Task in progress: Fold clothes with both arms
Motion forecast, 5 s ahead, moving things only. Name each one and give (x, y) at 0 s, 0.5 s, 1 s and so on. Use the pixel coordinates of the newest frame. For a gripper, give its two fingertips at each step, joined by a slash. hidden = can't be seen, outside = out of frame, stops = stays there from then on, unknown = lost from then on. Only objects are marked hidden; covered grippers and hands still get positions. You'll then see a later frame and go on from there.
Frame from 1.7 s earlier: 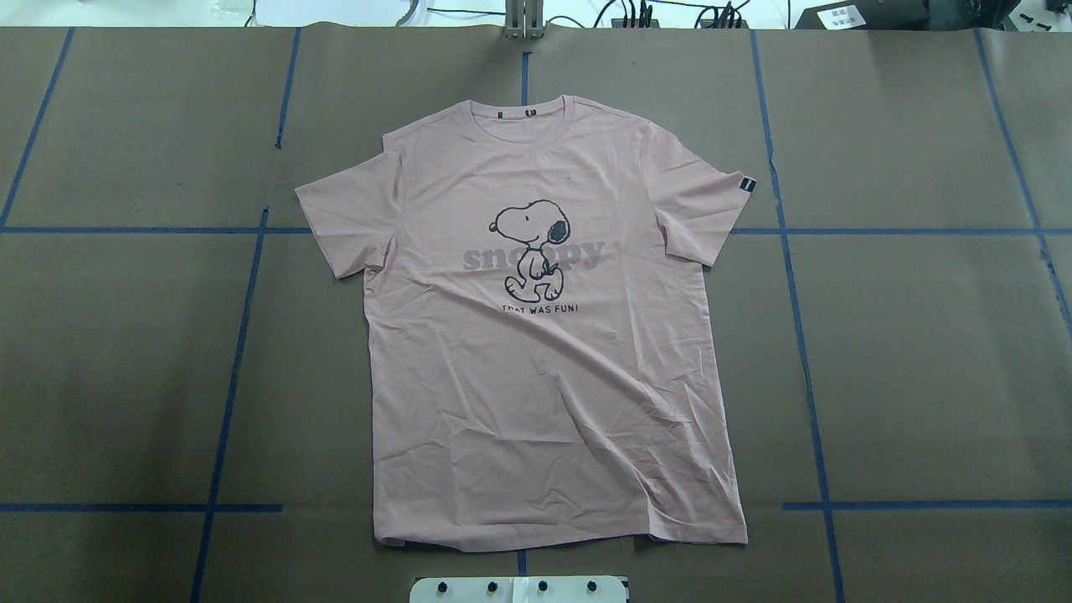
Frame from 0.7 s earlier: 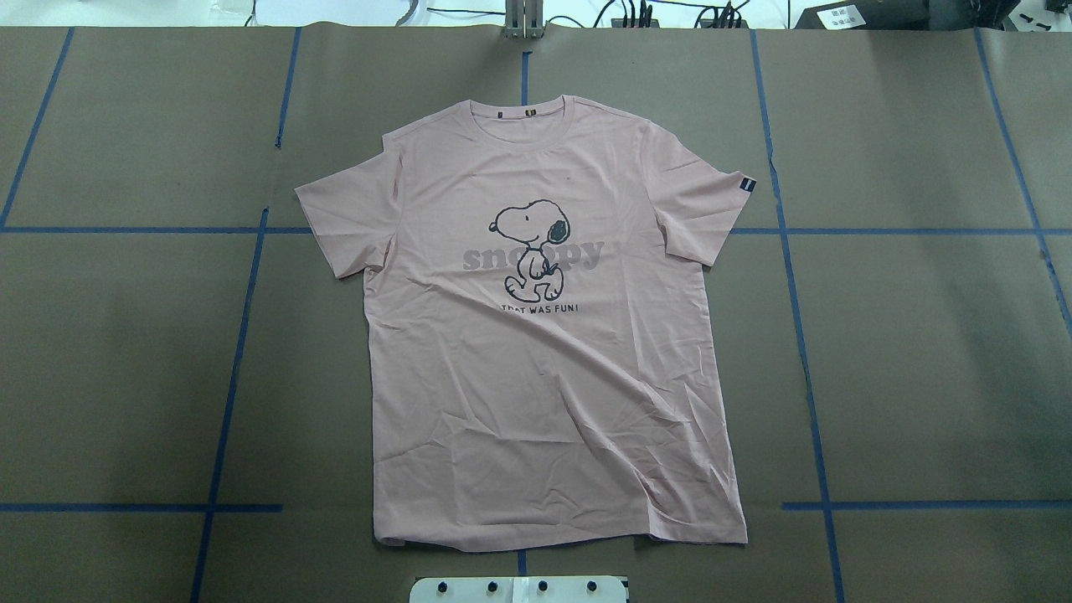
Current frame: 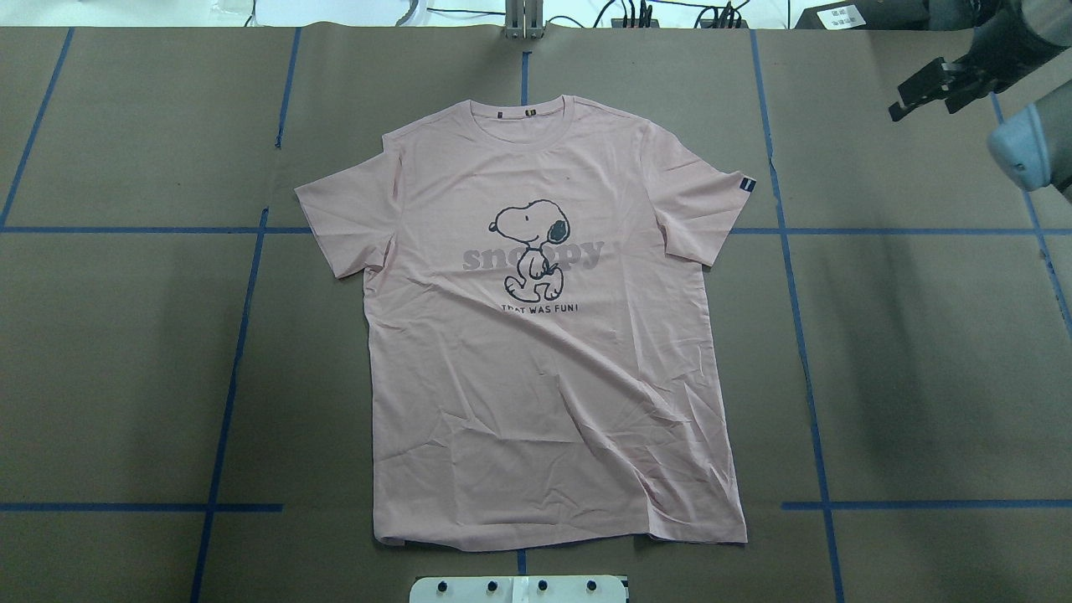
robot's left gripper: outside outside/(32, 115) (6, 89)/(62, 106) stops
robot's right gripper: (888, 116)/(941, 109) (762, 135)/(816, 136) (731, 168)/(782, 169) (721, 193)/(772, 191) (725, 193)/(768, 191) (729, 183)/(764, 181) (740, 183)/(754, 181) (736, 184)/(768, 181) (736, 189)/(769, 185) (751, 188)/(752, 188) (736, 173)/(738, 173)

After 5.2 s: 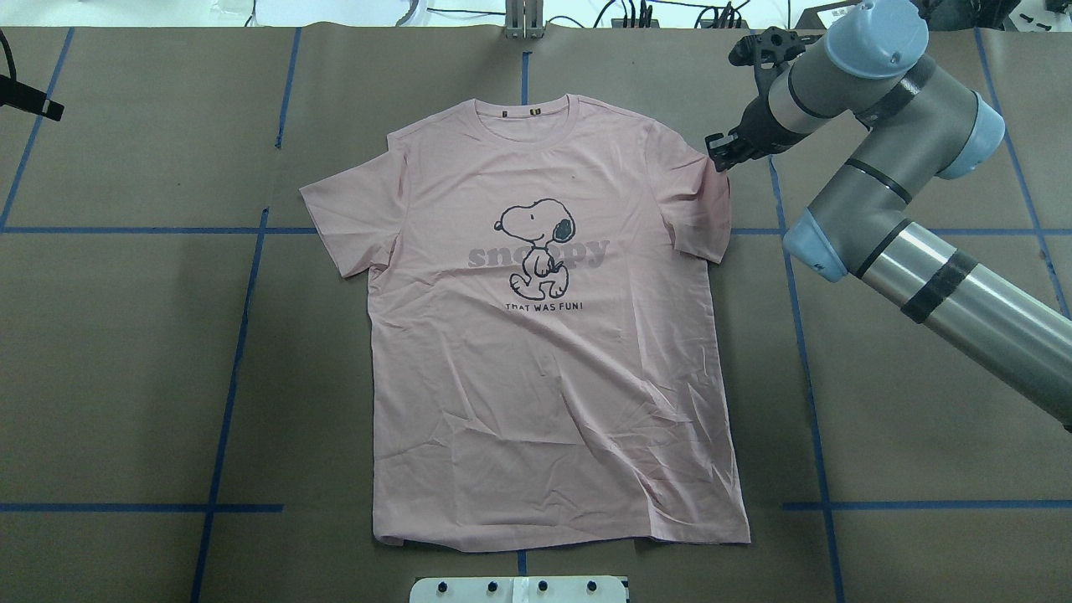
robot's left gripper: (2, 95)/(57, 113) outside/(50, 123) outside/(48, 125) (29, 95)/(87, 105) (180, 162)/(237, 156) (265, 207)/(317, 197) (277, 203)/(329, 194) (279, 202)/(327, 193) (282, 202)/(329, 193) (300, 199)/(327, 194) (311, 198)/(325, 195)
robot's right gripper: (715, 168)/(716, 167) (617, 166)/(618, 166) (579, 164)/(598, 161) (565, 163)/(618, 163) (656, 155)/(721, 163) (702, 159)/(769, 162) stops

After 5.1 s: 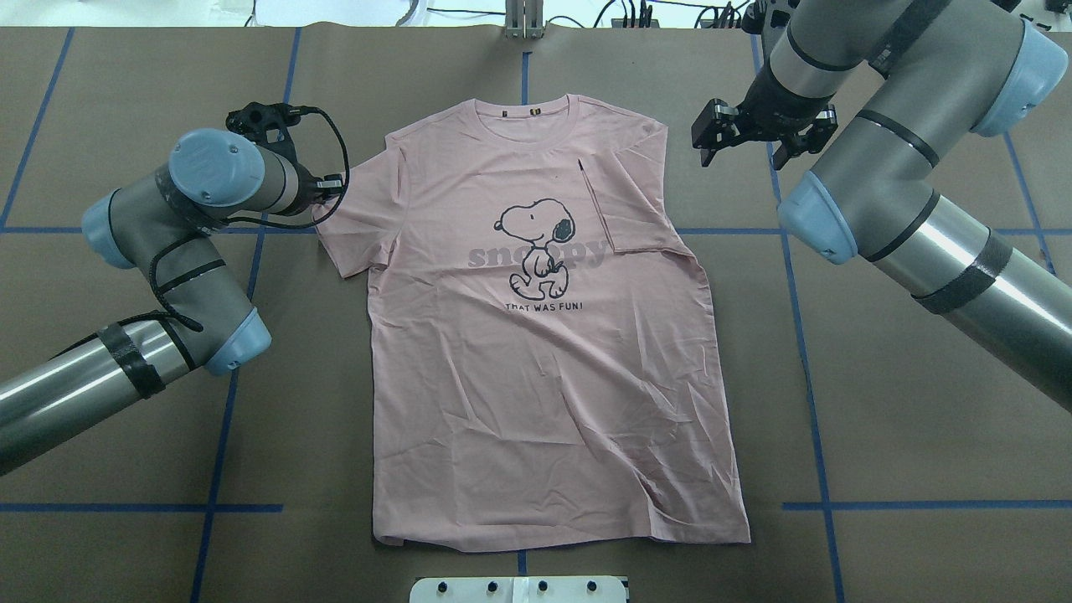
robot's left gripper: (317, 197)/(324, 196) (343, 182)/(344, 182) (422, 167)/(423, 166) (467, 167)/(474, 164) (434, 182)/(486, 164) (350, 228)/(414, 222) (304, 257)/(371, 254) (307, 266)/(374, 258) stops
robot's right gripper: (705, 162)/(771, 165) (708, 164)/(773, 166) (712, 167)/(777, 169) (713, 171)/(778, 173) (711, 175)/(776, 177) (739, 242)/(803, 253) (717, 400)/(784, 414) (693, 504)/(760, 513) (699, 514)/(765, 522) (704, 515)/(770, 523) (708, 520)/(760, 527)

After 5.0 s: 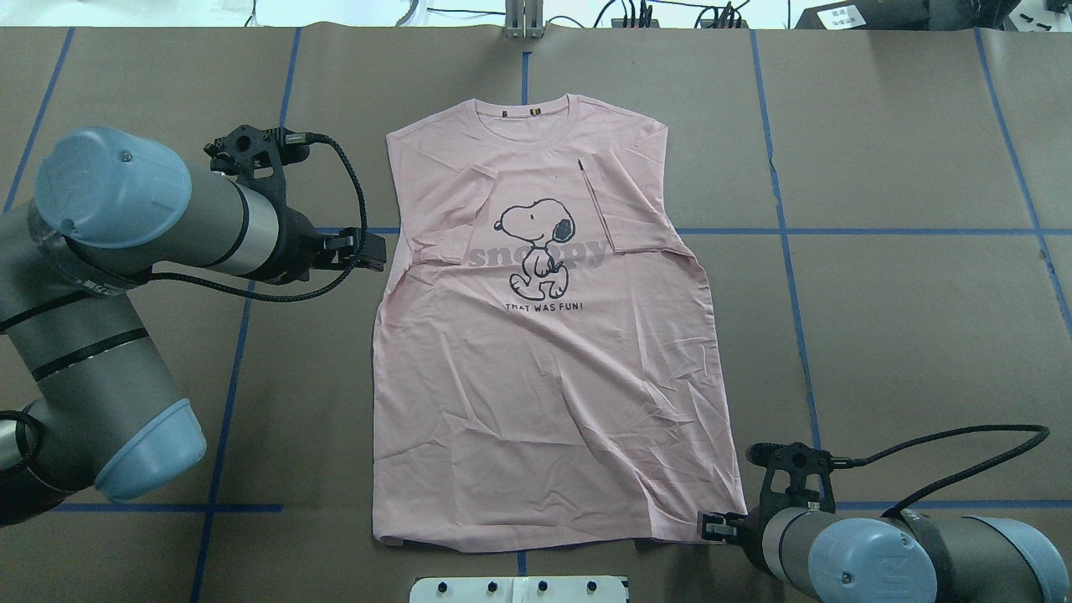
pink Snoopy T-shirt: (546, 335) (546, 335) (546, 335) (546, 335) (546, 335) (546, 335) (546, 335) (546, 335) (544, 335) (537, 342) (512, 378)
robot's left gripper: (311, 270)/(378, 263) (310, 271)/(378, 264) (312, 278)/(379, 271) (338, 399)/(404, 378) (351, 505)/(410, 473) (352, 530)/(408, 499) (355, 531)/(407, 503) (377, 522)/(394, 512) (388, 515)/(389, 515) (359, 508)/(360, 508) (314, 559)/(315, 558)
robot's right gripper: (707, 520)/(762, 527) (722, 518)/(741, 521) (727, 511)/(728, 511) (721, 492)/(722, 492) (709, 480)/(710, 480) (706, 479)/(707, 479) (707, 477)/(708, 477) (707, 474)/(709, 474) (709, 471)/(710, 471) (700, 479)/(701, 479) (694, 537)/(695, 538)

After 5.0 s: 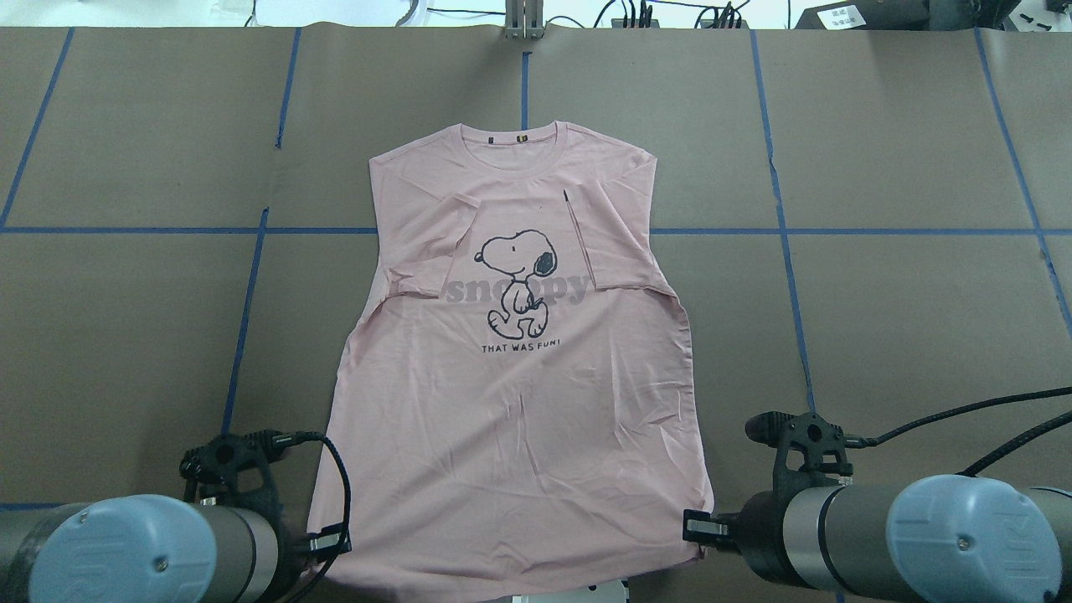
pink Snoopy T-shirt: (513, 377) (500, 404) (502, 352) (493, 310) (489, 291) stops
robot's left gripper: (316, 552)/(317, 552) outside (297, 449)/(298, 449) (290, 292)/(291, 291) (308, 218)/(309, 217) (315, 201)/(316, 201) (314, 202)/(332, 198) (298, 199)/(358, 187) (319, 205)/(381, 187) (334, 212)/(396, 191) (337, 215)/(399, 194)
robot's right gripper: (694, 532)/(695, 532) (701, 567)/(702, 567) (674, 420)/(675, 420) (653, 249)/(654, 249) (630, 172)/(631, 172) (613, 160)/(615, 160) (604, 161)/(614, 163) (588, 174)/(639, 184) (628, 263)/(688, 275) (648, 320)/(708, 331) (638, 354)/(698, 362)

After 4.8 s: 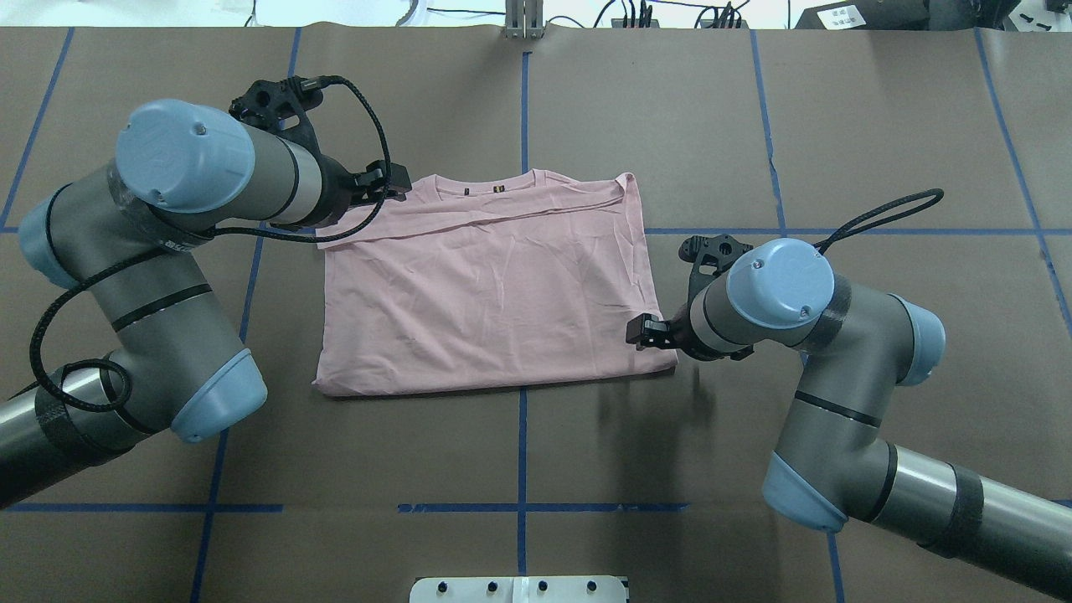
pink Snoopy T-shirt: (492, 286) (492, 286) (492, 286) (492, 286) (493, 286) (535, 318) (582, 359) (605, 386) (621, 405) stops
robot's left gripper: (336, 214)/(399, 193) (337, 215)/(400, 195) (336, 216)/(399, 196) (336, 217)/(399, 196) (336, 217)/(399, 197) (337, 217)/(399, 196) (339, 219)/(402, 199) (353, 242)/(415, 223) (378, 355)/(441, 327) (401, 471)/(460, 437) (403, 476)/(456, 445)
robot's right gripper: (642, 344)/(702, 353) (636, 364)/(693, 371) (640, 366)/(686, 371) (646, 364)/(675, 367) (659, 361)/(662, 362) (701, 391)/(704, 391) (779, 503)/(781, 503) (773, 542)/(811, 544) (727, 445)/(797, 457) (713, 378)/(781, 395) (705, 368)/(773, 385)

